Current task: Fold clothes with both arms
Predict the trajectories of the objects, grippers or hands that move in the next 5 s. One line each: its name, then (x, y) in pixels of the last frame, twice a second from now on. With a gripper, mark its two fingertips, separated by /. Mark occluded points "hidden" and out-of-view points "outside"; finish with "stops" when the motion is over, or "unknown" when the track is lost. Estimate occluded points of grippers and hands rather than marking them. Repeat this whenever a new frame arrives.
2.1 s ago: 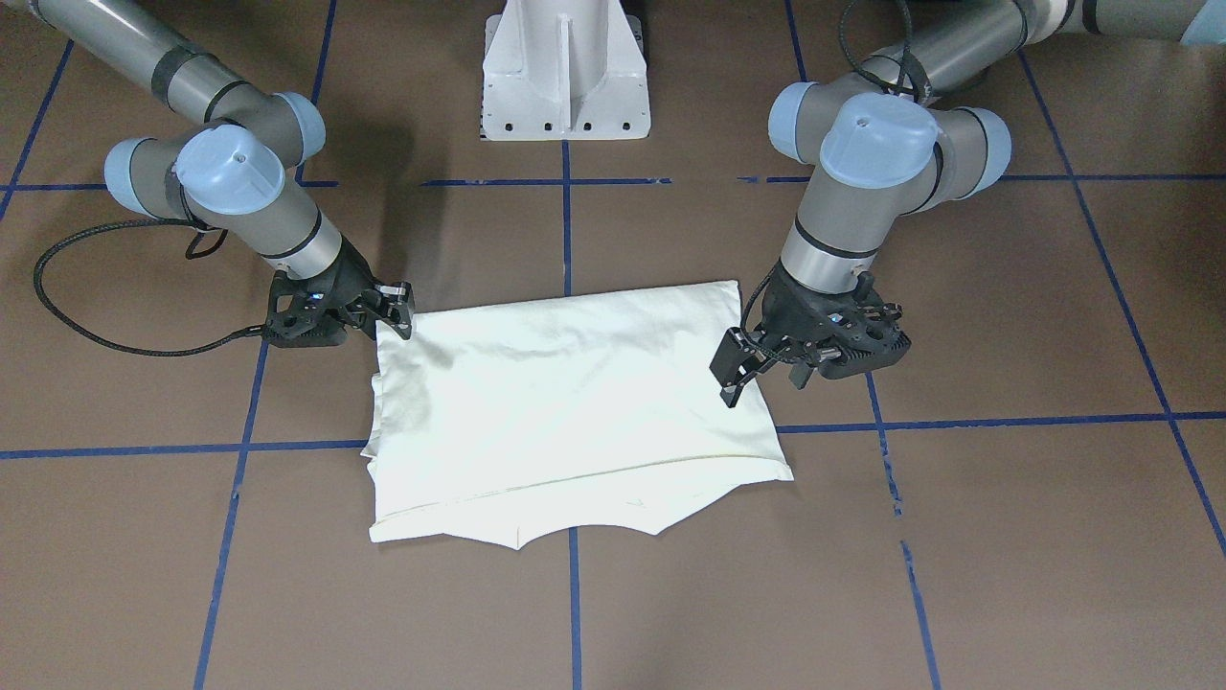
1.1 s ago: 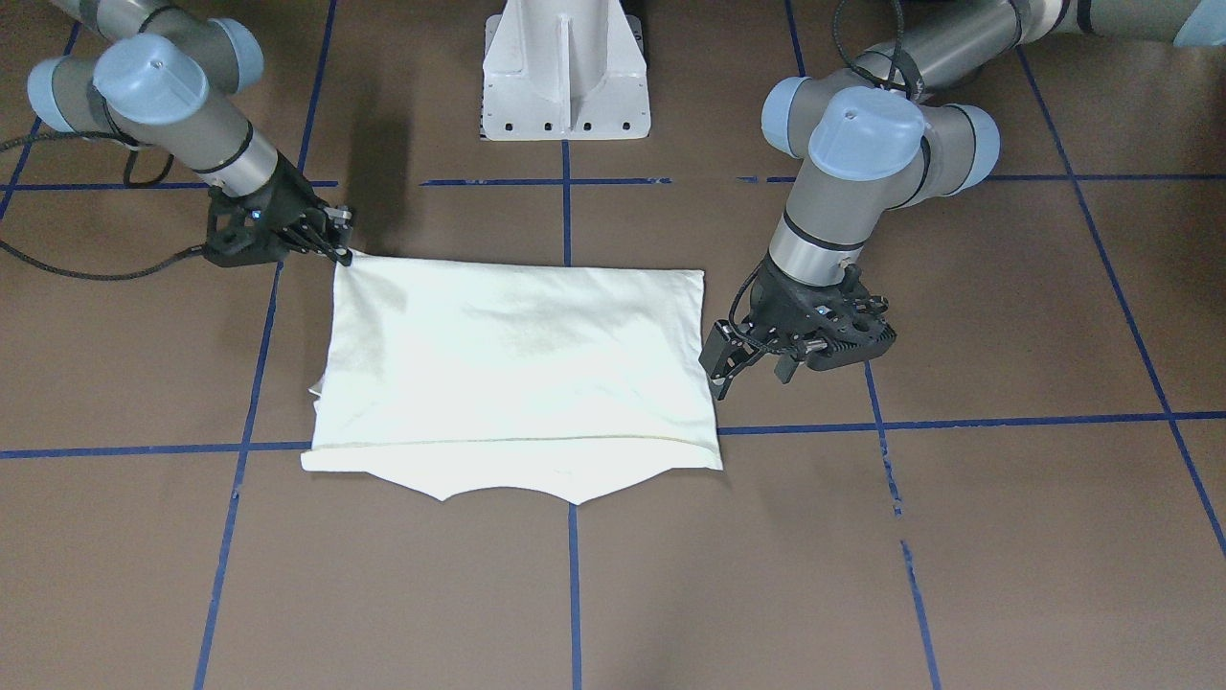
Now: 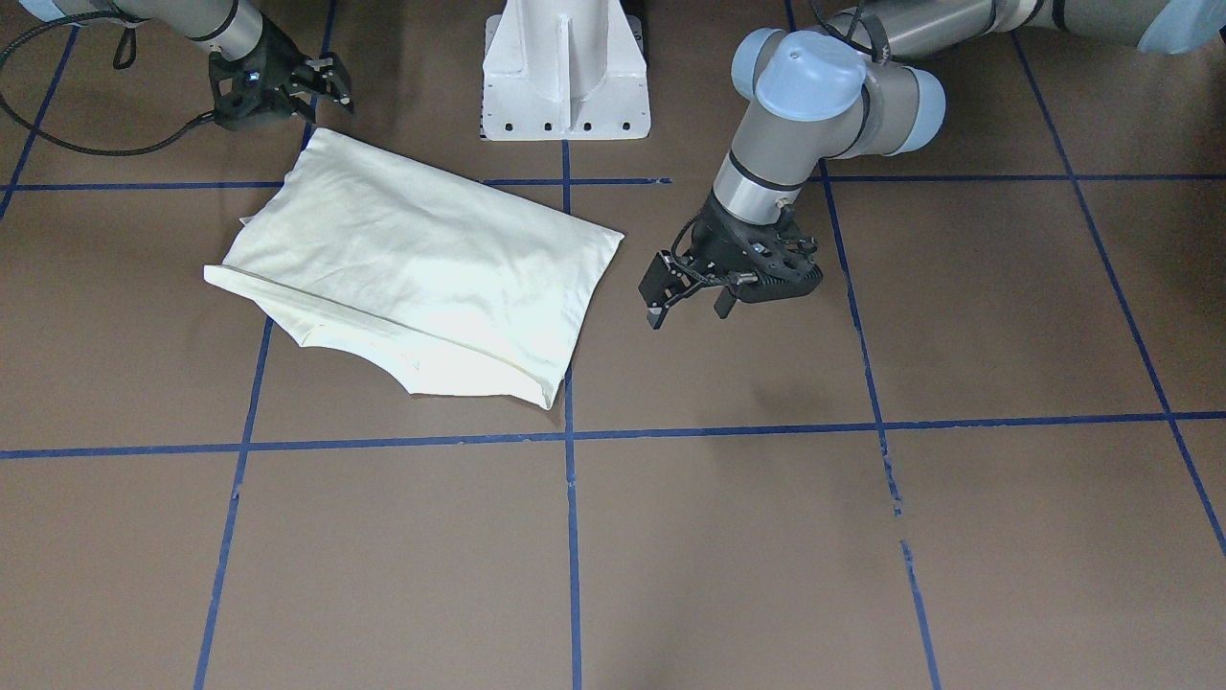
white shirt: (425, 270) (425, 270) (425, 270) (425, 270) (425, 272) (425, 275) (458, 298) (522, 340) (545, 367) (562, 392) (567, 401)
robot's left gripper: (714, 321)/(651, 330) (638, 240)/(594, 257) (629, 236)/(595, 251) (624, 231)/(592, 245) (619, 235)/(594, 246) (605, 239)/(604, 239) (632, 277)/(631, 278) (684, 405)/(683, 405) (693, 532)/(692, 532) (681, 553)/(680, 554) (718, 547)/(670, 553)
robot's right gripper: (352, 115)/(319, 122) (362, 161)/(306, 177) (359, 172)/(302, 190) (357, 178)/(300, 195) (356, 180)/(300, 196) (355, 179)/(299, 196) (352, 181)/(295, 198) (345, 187)/(288, 202) (342, 195)/(285, 209) (341, 198)/(284, 212) (346, 207)/(288, 220)

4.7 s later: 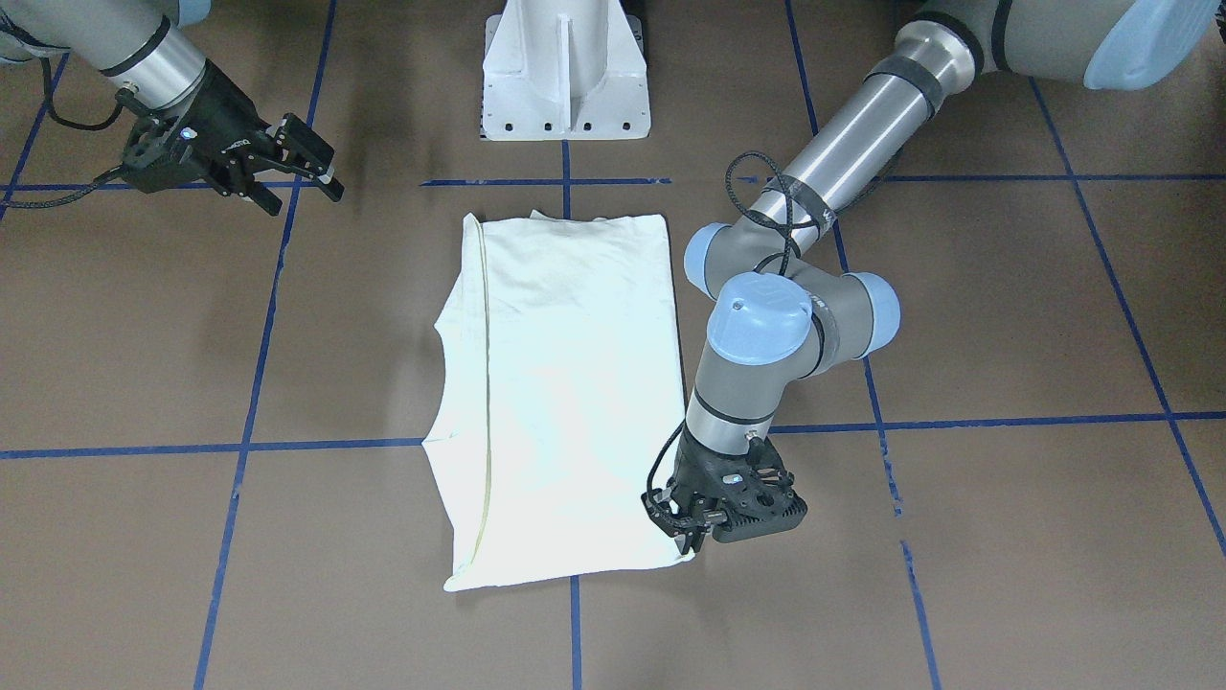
robot's left gripper: (687, 555)/(681, 556) (741, 531)/(673, 535) (766, 474)/(696, 475) (765, 404)/(699, 397) (774, 394)/(710, 387) (775, 391)/(712, 384) (775, 391)/(712, 384) (774, 391)/(712, 384) (772, 391)/(709, 383) stops
robot's right gripper: (341, 201)/(284, 215) (351, 212)/(293, 224) (426, 225)/(361, 228) (486, 210)/(422, 213) (505, 220)/(442, 222) (501, 242)/(438, 244) (497, 243)/(434, 244) (488, 245)/(426, 245) (474, 253)/(411, 252) (452, 266)/(387, 265) (429, 280)/(361, 278)

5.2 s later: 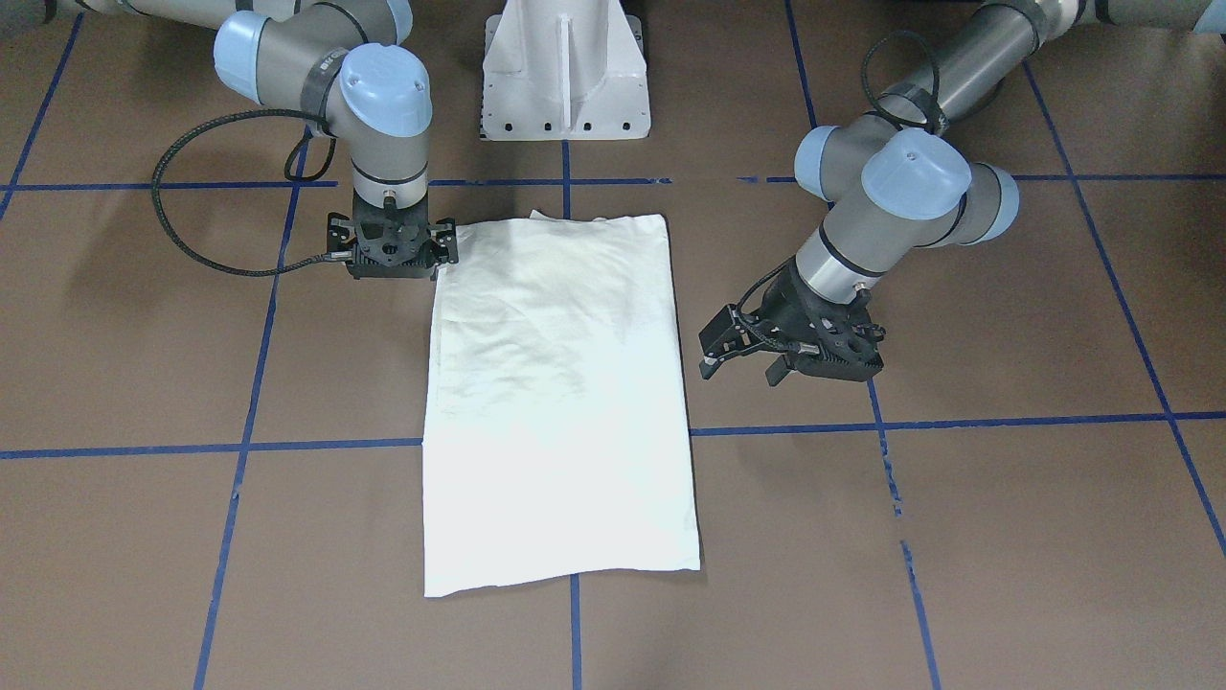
robot's left gripper: (758, 381)/(696, 374) (695, 289)/(642, 293) (676, 222)/(625, 237) (676, 221)/(630, 237) (670, 223)/(634, 236) (661, 226)/(638, 235) (649, 229)/(647, 230) (645, 220)/(644, 220) stops
robot's right gripper: (436, 273)/(366, 273) (457, 250)/(385, 255) (462, 244)/(391, 251) (460, 245)/(389, 252) (458, 247)/(387, 253) (457, 248)/(385, 254) (457, 247)/(385, 253) (456, 244)/(386, 248) (503, 219)/(441, 215) (510, 230)/(456, 210) (507, 247)/(456, 224)

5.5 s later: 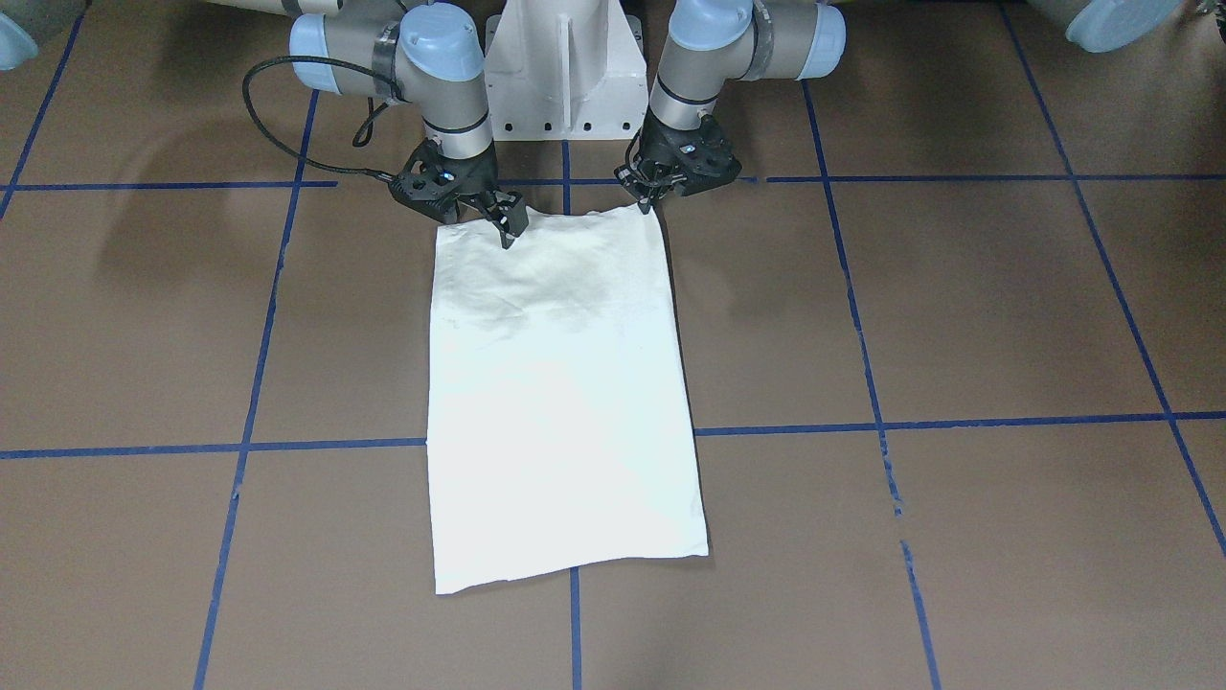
white shirt: (559, 397) (560, 396) (561, 395) (561, 394) (562, 384) (568, 328) (571, 305) (572, 312) (574, 337) (576, 374) (587, 390)
robot's left gripper: (642, 213)/(640, 213) (642, 213)/(640, 213) (642, 213)/(640, 213) (640, 210)/(638, 210) (636, 204)/(635, 204) (646, 154)/(644, 154) (646, 116)/(645, 116) (647, 136)/(646, 137) (657, 242)/(655, 242) (675, 341)/(673, 342) (678, 390)/(676, 390)
robot's right gripper: (508, 247)/(457, 223) (507, 243)/(457, 219) (499, 244)/(461, 225) (484, 239)/(482, 238) (489, 231)/(488, 231) (488, 179)/(486, 179) (505, 142)/(504, 142) (495, 189)/(494, 189) (495, 280)/(493, 279) (500, 376)/(498, 375) (497, 424)/(494, 422)

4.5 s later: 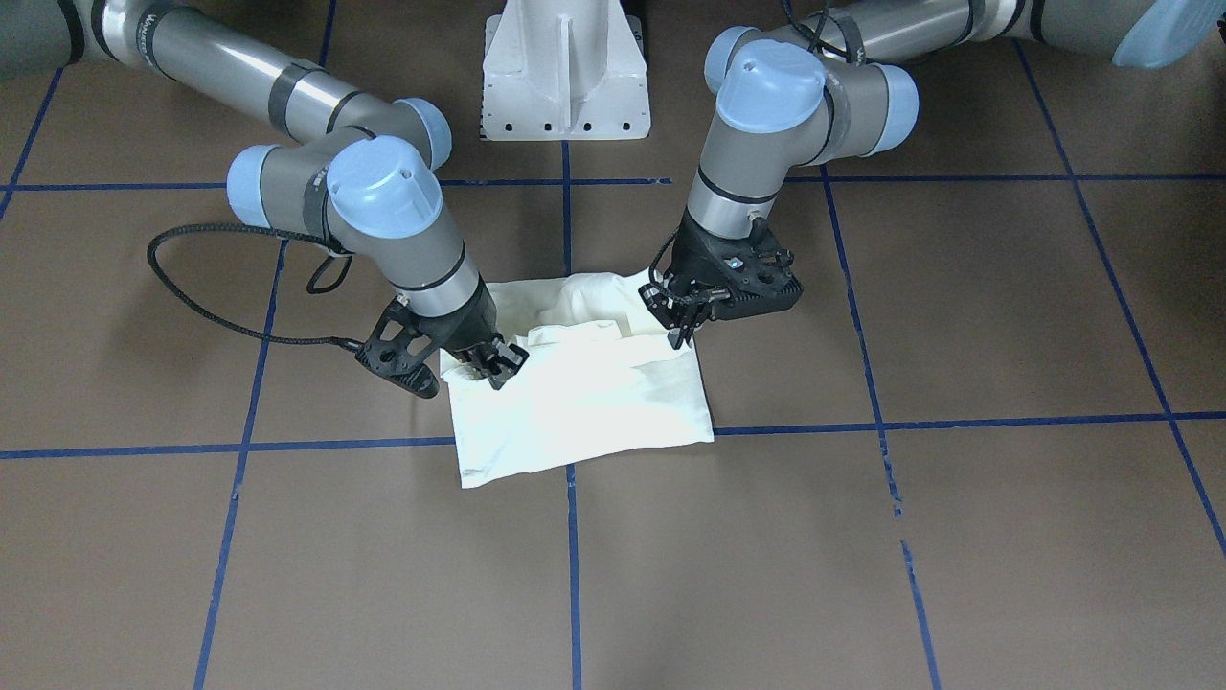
white shirt: (577, 376) (587, 391) (599, 405) (615, 417) (630, 430) (632, 431) (634, 431) (635, 430) (636, 423) (636, 412) (636, 408)
robot's left gripper: (674, 345)/(672, 345) (679, 392)/(677, 392) (708, 432)/(706, 432) (749, 468)/(747, 469) (783, 472)/(729, 476) (761, 454)/(694, 454) (724, 424)/(662, 421) (713, 372)/(655, 364) (717, 345)/(660, 335) (698, 319)/(642, 308) (699, 260)/(647, 245)
robot's right gripper: (500, 380)/(498, 379) (497, 425)/(493, 423) (508, 464)/(479, 447) (508, 483)/(449, 448) (494, 482)/(434, 448) (487, 477)/(427, 443) (482, 479)/(421, 445) (481, 481)/(420, 447) (481, 481)/(420, 446) (478, 480)/(417, 445) (470, 475)/(409, 441)

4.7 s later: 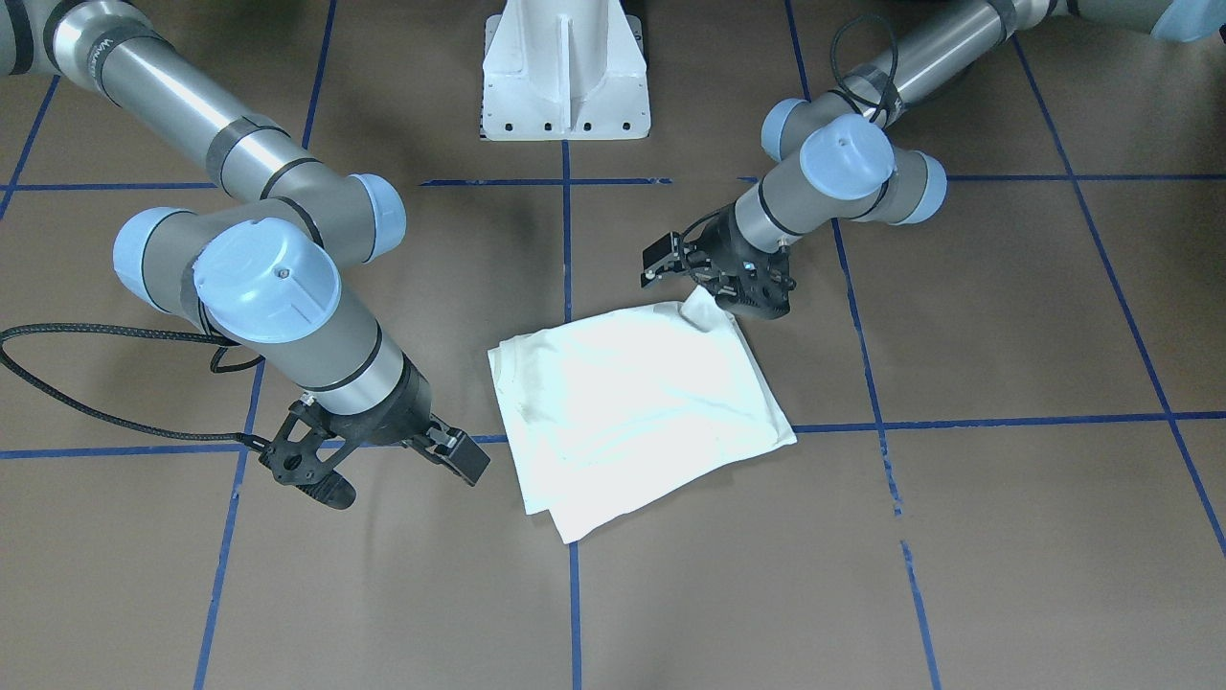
robot's left gripper: (695, 302)/(640, 290) (700, 245)/(648, 230) (751, 276)/(697, 260) (1012, 366)/(941, 348) outside/(1222, 360) outside outside outside outside stops
robot's right gripper: (476, 479)/(414, 445) (467, 472)/(406, 438) (408, 465)/(344, 440) (214, 493)/(137, 484) outside outside outside outside outside outside outside

